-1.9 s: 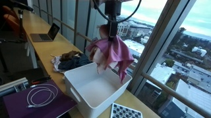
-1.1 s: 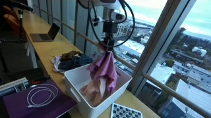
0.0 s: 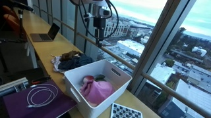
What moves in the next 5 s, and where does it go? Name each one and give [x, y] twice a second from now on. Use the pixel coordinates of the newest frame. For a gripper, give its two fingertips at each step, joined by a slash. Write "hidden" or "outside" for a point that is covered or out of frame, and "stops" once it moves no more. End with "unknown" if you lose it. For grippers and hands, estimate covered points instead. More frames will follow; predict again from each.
brown plush animal: [70, 56] [70, 56] [70, 56] [70, 56] [70, 56] [70, 56] [71, 56] [75, 54] [89, 49] [94, 58] [94, 74]
gripper: [100, 47]/[97, 45] [83, 44]/[80, 41] [77, 49]/[74, 46] [69, 52]/[67, 48] [68, 55]/[66, 52] [68, 59]/[67, 56] [68, 58]/[68, 57] [74, 53]/[74, 53] [87, 49]/[87, 49] [93, 60]/[94, 60] [93, 68]/[94, 66]

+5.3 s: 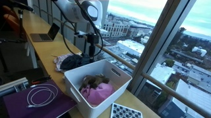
dark blue garment: [77, 62] [77, 62] [77, 62] [76, 62] [75, 62] [74, 62] [74, 61] [74, 57] [77, 50] [83, 48] [95, 51]
gripper: [92, 63]/[92, 60] [82, 50]/[81, 47] [84, 54]/[82, 50] [82, 64]/[81, 59] [79, 65]/[78, 61] [78, 64]/[77, 63] [76, 61]/[76, 61] [76, 51]/[76, 51] [78, 39]/[78, 39] [88, 35]/[88, 35] [106, 40]/[106, 40]

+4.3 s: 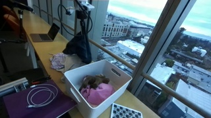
dark blue garment: [79, 47] [91, 50] [103, 53] [107, 56] [108, 60] [102, 73] [98, 82] stops
gripper: [84, 35]/[84, 35] [100, 37]/[100, 37] [118, 37]/[118, 37] [129, 16]/[129, 16] [120, 30]/[120, 30] [113, 41]/[113, 40] [110, 42]/[110, 39] [86, 47]/[87, 44] [74, 61]/[76, 57] [70, 72]/[72, 68] [67, 78]/[69, 74]

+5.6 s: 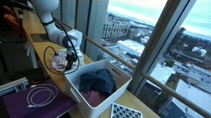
small light grey sock: [68, 75] [77, 65] [90, 58] [93, 64] [94, 70] stops
cream towel: [73, 62] [73, 62] [73, 62] [73, 62] [73, 62] [73, 62] [73, 62] [73, 62] [73, 63] [74, 63] [79, 62]
purple checkered garment: [61, 61] [61, 61] [61, 61] [61, 61] [61, 61] [61, 61] [61, 61] [60, 61] [60, 61] [62, 61] [66, 61]
gripper: [68, 75]/[68, 74] [77, 62]/[77, 61] [91, 59]/[91, 58] [93, 62]/[94, 60] [86, 53]/[88, 50] [76, 49]/[76, 46] [76, 57]/[75, 54] [73, 61]/[72, 57] [73, 62]/[73, 60] [74, 62]/[74, 61] [79, 60]/[79, 59]

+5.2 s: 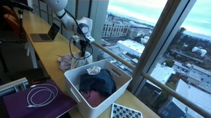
cream towel: [81, 61] [86, 56] [91, 51] [100, 41] [113, 20] [126, 12] [140, 4] [151, 1] [141, 5] [126, 19] [113, 38]
purple checkered garment: [69, 62] [76, 59] [83, 56] [93, 49] [106, 41] [115, 33] [123, 26] [130, 21] [124, 28] [111, 43] [101, 58]
gripper: [82, 58]/[82, 56] [88, 49]/[88, 48] [92, 43]/[92, 42] [101, 28]/[101, 27] outside outside outside outside outside outside [114, 23]/[113, 23]

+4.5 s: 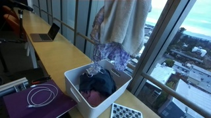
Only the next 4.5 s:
pink cloth: [97, 94] [97, 94] [97, 94] [97, 94] [97, 94] [97, 94] [97, 94] [95, 94] [94, 94] [92, 93]
dark blue garment: [98, 83] [98, 83] [98, 84] [98, 84] [98, 85] [98, 85] [97, 87] [95, 86] [93, 85] [92, 84]
cream towel: [125, 20] [112, 40] [104, 55] [107, 65] [108, 78] [106, 84] [103, 87] [102, 84] [100, 81] [99, 78]
purple checkered garment: [110, 44] [100, 58] [94, 66] [90, 71] [88, 77] [86, 79] [86, 81] [84, 79] [82, 78] [80, 76]
white plastic bin: [97, 88] [97, 88] [97, 88] [97, 88] [97, 88] [97, 88] [97, 88] [95, 87] [93, 86] [91, 85]
gripper: outside [113, 24]/[113, 24] [106, 39]/[106, 38] [108, 52]/[108, 50] [110, 64]/[109, 62] [104, 73]/[104, 71] [98, 82]/[98, 80] [93, 74]/[93, 71] [95, 55]/[95, 52] [89, 31]/[90, 30]

